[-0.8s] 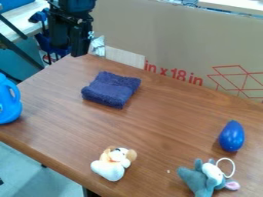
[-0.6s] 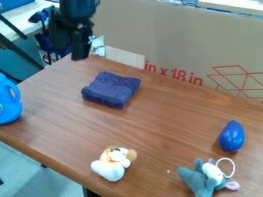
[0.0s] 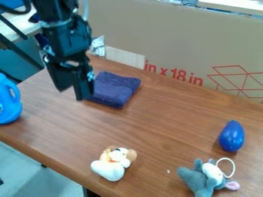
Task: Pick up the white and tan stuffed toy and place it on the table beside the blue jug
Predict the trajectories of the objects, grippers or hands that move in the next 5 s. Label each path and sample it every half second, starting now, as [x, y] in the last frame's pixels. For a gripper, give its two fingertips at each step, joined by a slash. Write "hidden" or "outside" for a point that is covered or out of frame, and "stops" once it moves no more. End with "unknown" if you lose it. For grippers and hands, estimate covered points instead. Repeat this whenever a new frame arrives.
white and tan stuffed toy: [113, 164] [113, 164] [113, 164] [114, 165] [113, 165] [110, 161] [89, 130] [65, 102] [50, 115] [49, 121] [47, 120]
black robot gripper: [63, 90]/[83, 99] [69, 126]/[94, 135] [81, 143]/[106, 153] [90, 160]/[116, 170] [93, 166]/[107, 172] [92, 163]/[99, 167] [72, 131]/[78, 134] [48, 103]/[54, 105] [34, 116]/[41, 118] [32, 114]/[42, 116] [27, 95]/[47, 99]

